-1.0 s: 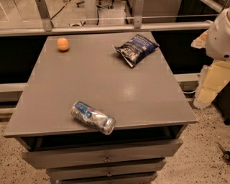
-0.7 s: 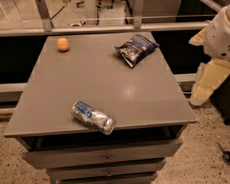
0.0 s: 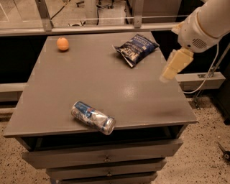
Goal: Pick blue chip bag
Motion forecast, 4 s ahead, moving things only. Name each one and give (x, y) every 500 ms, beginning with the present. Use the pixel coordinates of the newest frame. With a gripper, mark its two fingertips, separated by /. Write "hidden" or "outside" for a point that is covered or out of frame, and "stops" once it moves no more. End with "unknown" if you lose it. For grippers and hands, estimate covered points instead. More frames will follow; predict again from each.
blue chip bag: (137, 50) (137, 50) (137, 50) (137, 49) (137, 49) (138, 47) (139, 45) (136, 43) (128, 39)
robot gripper: (164, 79)/(172, 30) (144, 68)/(157, 29) (124, 56)/(142, 28) (121, 57)/(141, 33) (123, 57)/(142, 36) (126, 54)/(140, 39) (129, 51)/(138, 41) (130, 45)/(135, 39) (127, 34)/(129, 31)

